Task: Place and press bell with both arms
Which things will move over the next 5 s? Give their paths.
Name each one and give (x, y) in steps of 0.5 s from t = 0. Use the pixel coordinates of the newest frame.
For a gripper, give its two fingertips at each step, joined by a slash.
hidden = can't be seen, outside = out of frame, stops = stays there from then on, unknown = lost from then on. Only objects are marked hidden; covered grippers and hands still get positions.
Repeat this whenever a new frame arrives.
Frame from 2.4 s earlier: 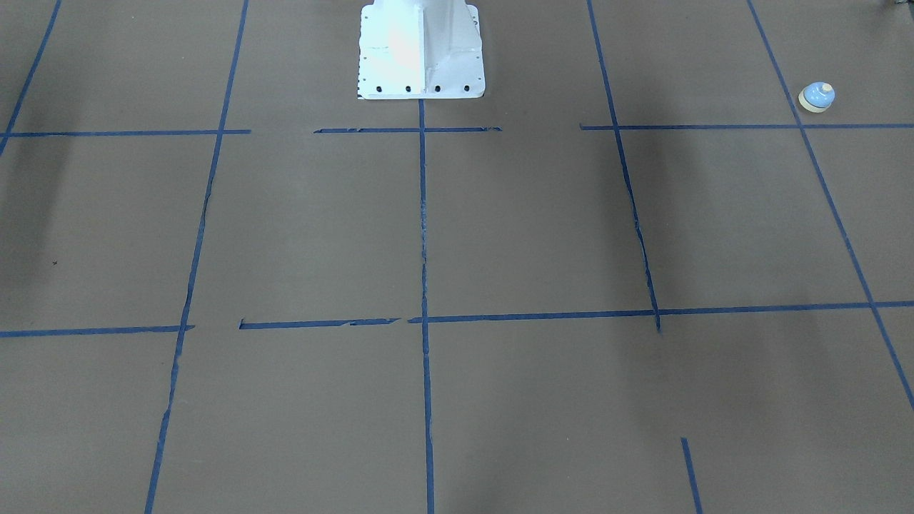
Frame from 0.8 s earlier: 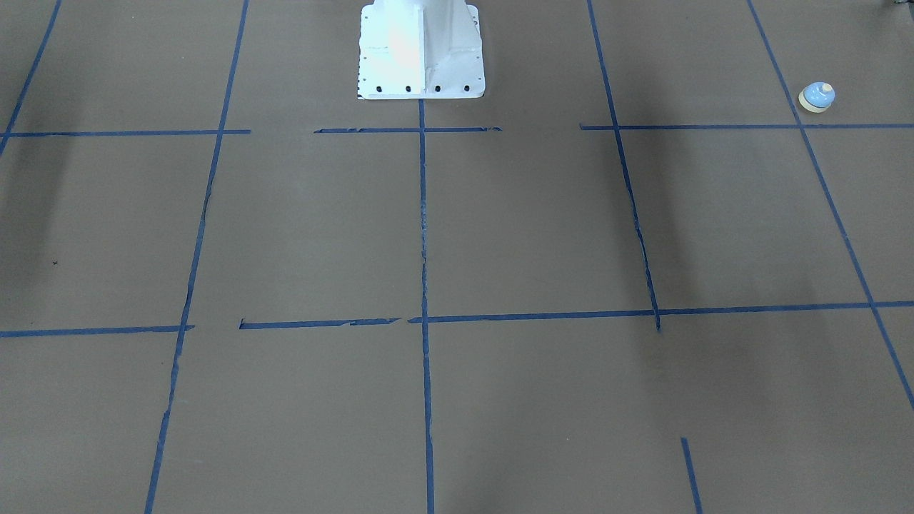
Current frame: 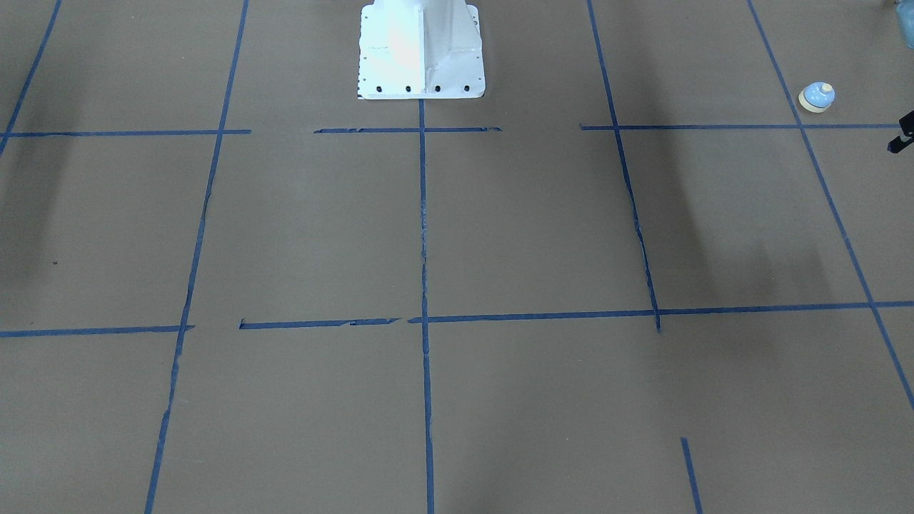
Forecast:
light blue call bell: (817, 97) (817, 97) (817, 97) (817, 97) (817, 97) (817, 97) (816, 98) (811, 101) (739, 129) (641, 168) (562, 203)
robot's left gripper: outside/(892, 150) (895, 137)/(850, 129) (855, 109)/(813, 100) (842, 101)/(803, 92) (839, 100)/(801, 90) (835, 103)/(796, 93) (831, 104)/(796, 95) (817, 112)/(790, 103) (773, 126)/(745, 114) (666, 175)/(637, 164) (549, 218)/(514, 212)

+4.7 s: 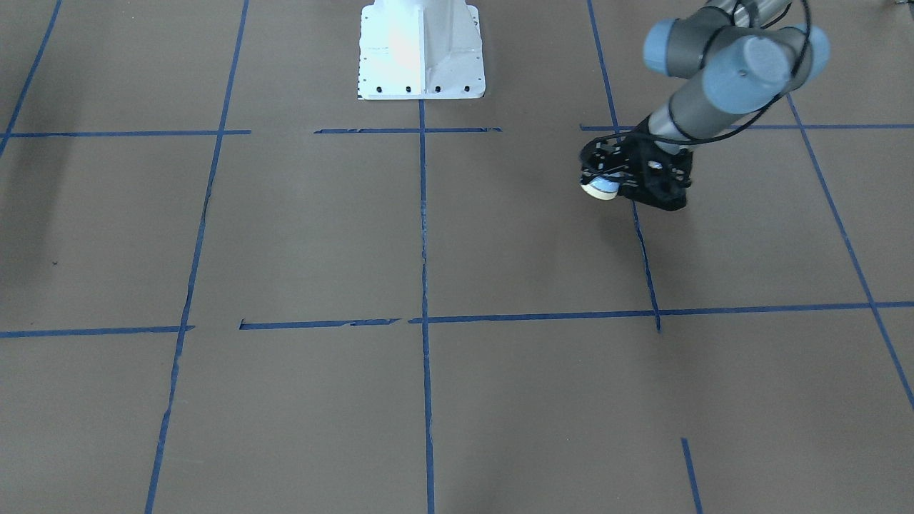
light blue call bell: (601, 183) (536, 216) (470, 250) (420, 276) stops
robot's left gripper: (613, 192)/(581, 182) (507, 243)/(470, 239) (453, 261)/(417, 261) (437, 271)/(400, 270) (440, 279)/(388, 279) (463, 294)/(405, 293) (589, 279)/(532, 276) (727, 239)/(671, 231) (766, 218)/(711, 210) stops
robot's right gripper: outside outside outside outside outside outside (142, 238)/(91, 245) (349, 245)/(307, 242) (421, 269)/(420, 269) stops

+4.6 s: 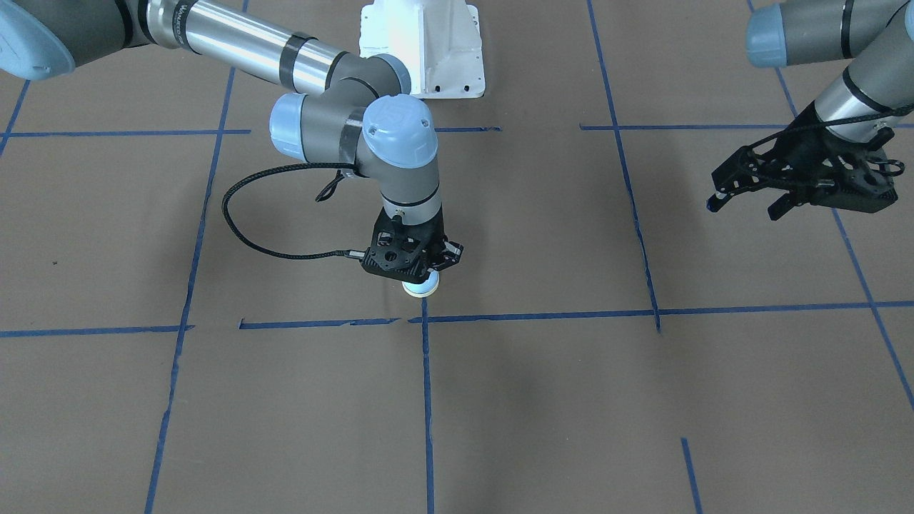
robot's left gripper: (768, 216)/(713, 208) (767, 213)/(712, 205) (767, 212)/(712, 203) (767, 213)/(712, 204) (782, 209)/(727, 200) (864, 202)/(806, 188) outside outside outside outside outside
robot's right gripper: (423, 272)/(423, 272) (416, 273)/(416, 273) (415, 271)/(415, 271) (386, 257)/(386, 257) (214, 219)/(214, 219) outside outside outside outside stops

